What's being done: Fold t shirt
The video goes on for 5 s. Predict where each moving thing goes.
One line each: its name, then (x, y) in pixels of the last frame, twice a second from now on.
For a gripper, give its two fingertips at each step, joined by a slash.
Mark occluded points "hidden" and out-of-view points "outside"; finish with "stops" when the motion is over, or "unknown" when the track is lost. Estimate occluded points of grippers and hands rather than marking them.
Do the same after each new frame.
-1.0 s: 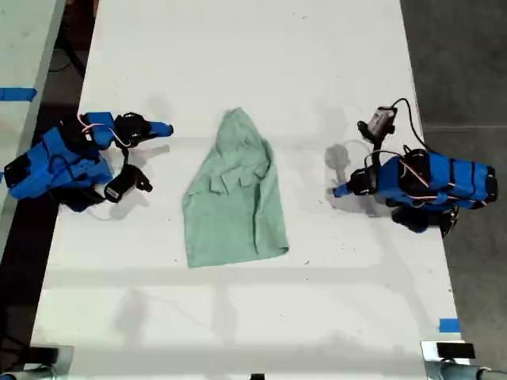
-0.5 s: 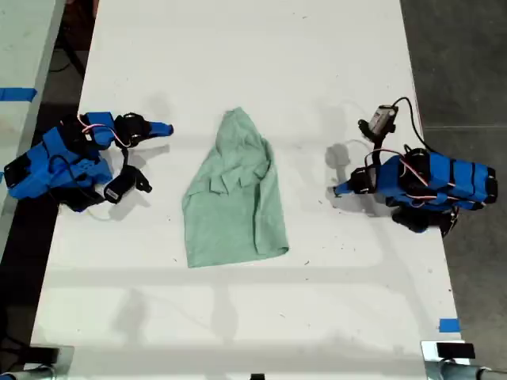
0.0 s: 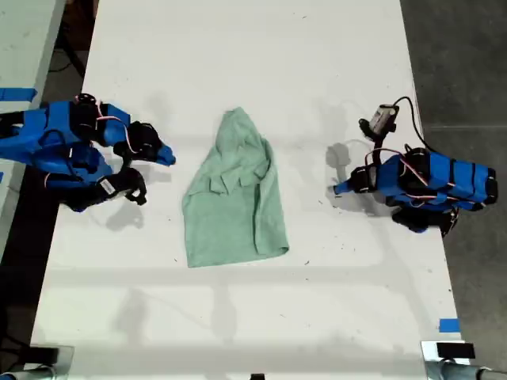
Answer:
robot's left gripper: (176, 161)/(177, 161) (184, 217)/(184, 217) (182, 237)/(200, 236) (198, 242)/(200, 242) (184, 228)/(184, 228) (221, 218)/(221, 218) (245, 230)/(256, 235) (230, 199)/(230, 199) (196, 146)/(196, 146) (176, 145)/(176, 145) (167, 132)/(167, 132)

